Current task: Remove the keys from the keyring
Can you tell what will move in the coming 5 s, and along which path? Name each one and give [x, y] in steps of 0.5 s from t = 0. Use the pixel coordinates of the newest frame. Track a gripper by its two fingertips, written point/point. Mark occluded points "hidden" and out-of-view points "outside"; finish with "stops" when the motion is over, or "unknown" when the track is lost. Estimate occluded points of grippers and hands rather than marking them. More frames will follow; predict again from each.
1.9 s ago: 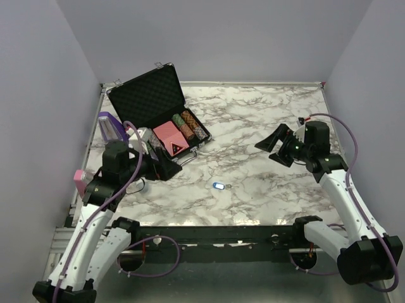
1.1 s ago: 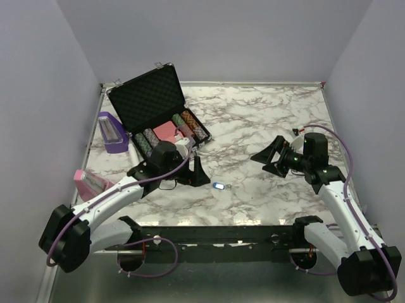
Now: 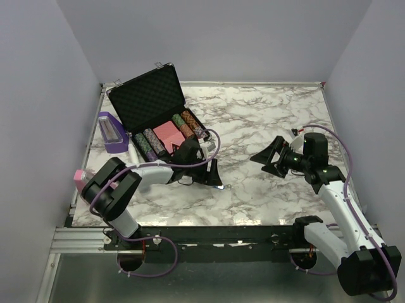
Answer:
key on ring with blue tag: [221, 186] [223, 187] [224, 187] [223, 187] [220, 186] [227, 174] [222, 165] [215, 161] [211, 159] [207, 155] [204, 154]
robot's left gripper: [212, 181]/[222, 184] [216, 182]/[225, 185] [219, 184]/[225, 187] [221, 188]/[221, 188] [222, 185]/[222, 185] [227, 174]/[227, 174] [220, 164]/[220, 164] [212, 161]/[212, 161] [207, 157]/[207, 157] [205, 154]/[205, 154] [201, 153]/[201, 153]
robot's right gripper: [252, 158]/[262, 168] [252, 159]/[262, 169] [252, 159]/[262, 169] [252, 159]/[262, 169] [252, 159]/[261, 168] [251, 151]/[255, 158] [244, 143]/[240, 146] [231, 148]/[223, 148] [225, 151]/[213, 151] [218, 157]/[205, 156] [219, 158]/[205, 156]

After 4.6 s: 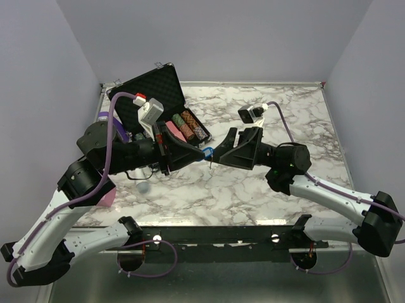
key on ring with blue tag: [206, 155] [203, 154] [199, 153] [197, 151] [198, 148] [203, 144] [203, 143] [201, 144] stops
robot's left gripper: [204, 154]/[204, 154] [200, 153]/[200, 153] [197, 153]/[197, 153] [196, 151]/[196, 151] [194, 146]/[194, 146] [202, 141]/[202, 141] [201, 141]/[201, 141] [200, 143]/[200, 143] [198, 142]/[198, 142] [194, 142]/[194, 142] [194, 142]/[194, 142]
robot's right gripper: [219, 158]/[205, 156] [219, 157]/[206, 156] [218, 156]/[207, 155] [216, 157]/[201, 155] [210, 154]/[195, 153] [209, 146]/[193, 149] [211, 143]/[193, 146] [212, 141]/[195, 145] [210, 141]/[197, 144] [208, 141]/[199, 143] [206, 141]/[201, 143]

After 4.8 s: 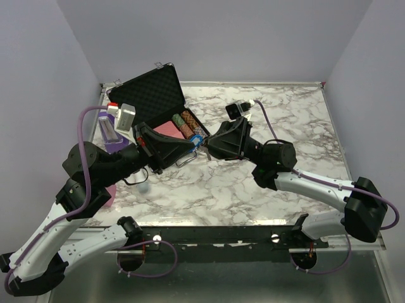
key on ring with blue tag: [198, 144] [198, 146] [203, 152] [203, 164] [207, 184] [208, 186] [204, 192] [197, 199] [194, 200] stops
robot's left gripper: [194, 142]/[194, 142] [194, 142]/[194, 142] [185, 144]/[188, 150] [161, 147]/[167, 162] [165, 158]/[173, 165] [166, 167]/[175, 171] [173, 177]/[176, 187] [183, 184]/[184, 192] [186, 189]/[187, 194] [190, 190]/[190, 194] [192, 191]/[192, 194]
robot's right gripper: [207, 141]/[199, 143] [203, 142]/[203, 142] [204, 154]/[204, 154] [199, 165]/[199, 165] [203, 182]/[203, 182] [215, 189]/[215, 189] [202, 190]/[202, 190] [195, 196]/[195, 196] stops

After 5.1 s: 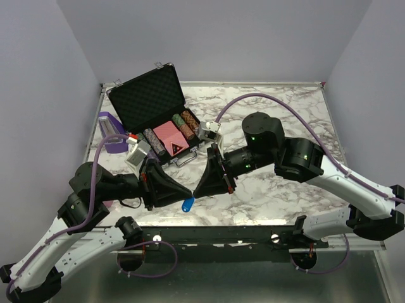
key on ring with blue tag: [192, 202] [192, 202] [192, 206] [192, 210] [199, 202] [197, 192] [194, 186] [194, 184] [194, 186] [197, 196] [201, 204]
robot's left gripper: [192, 193]/[192, 193] [192, 193]/[192, 193] [192, 199]/[192, 199] [193, 206]/[193, 206] [188, 184]/[189, 205] [189, 169]/[191, 174] [191, 169]/[191, 172] [194, 173]/[194, 174] [196, 176]/[196, 176] [198, 186]/[198, 186] [201, 197]/[201, 197]
robot's right gripper: [194, 195]/[194, 195] [194, 194]/[194, 194] [194, 200]/[194, 200] [196, 205]/[196, 205] [201, 201]/[201, 201] [198, 190]/[198, 190] [196, 185]/[196, 185] [196, 182]/[196, 182] [197, 182]/[197, 182] [197, 192]/[197, 192] [200, 200]/[200, 200]

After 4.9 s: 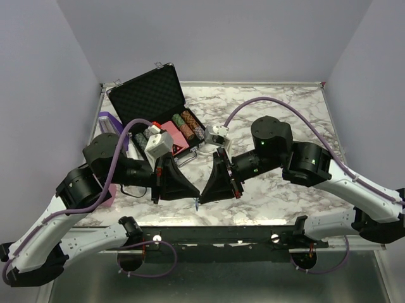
key on ring with blue tag: [201, 203] [202, 210] [202, 201] [201, 182] [201, 178] [200, 176] [199, 174] [199, 173] [198, 172] [198, 172] [197, 178]
robot's left gripper: [200, 195]/[200, 195] [202, 201]/[202, 201] [201, 174]/[204, 189] [197, 164]/[199, 168] [191, 159]/[191, 163] [197, 159]/[198, 162] [198, 161]/[198, 163] [197, 162]/[197, 167] [197, 164]/[197, 165] [198, 165]/[198, 165] [198, 172]/[198, 172]
robot's right gripper: [199, 198]/[199, 198] [201, 204]/[201, 204] [202, 198]/[202, 198] [202, 180]/[202, 180] [201, 176]/[201, 176] [202, 174]/[202, 174] [202, 172]/[202, 172] [201, 171]/[201, 171] [200, 170]/[200, 170] [200, 170]/[200, 170] [199, 174]/[199, 174]

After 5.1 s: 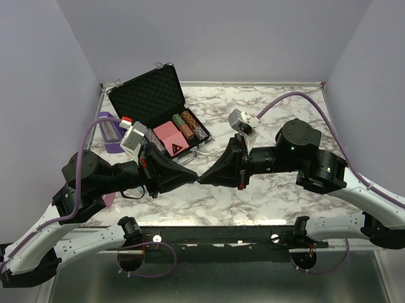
key on ring with blue tag: [196, 180] [194, 196] [191, 205] [190, 211] [191, 213] [194, 212] [196, 206] [199, 194] [202, 186] [203, 179] [203, 174]
robot's left gripper: [198, 176]/[198, 176] [198, 193]/[198, 193] [197, 204]/[197, 204] [198, 209]/[198, 209] [198, 213]/[198, 213] [198, 216]/[198, 216] [192, 188]/[192, 214] [180, 169]/[185, 189] [177, 158]/[185, 174] [179, 153]/[186, 169] [186, 152]/[189, 163]
robot's right gripper: [199, 177]/[199, 177] [197, 193]/[197, 193] [196, 204]/[196, 204] [197, 209]/[197, 209] [198, 212]/[198, 212] [198, 216]/[198, 216] [202, 206]/[202, 206] [202, 192]/[202, 192] [201, 183]/[201, 183] [209, 174]/[209, 174] [205, 169]/[205, 169]

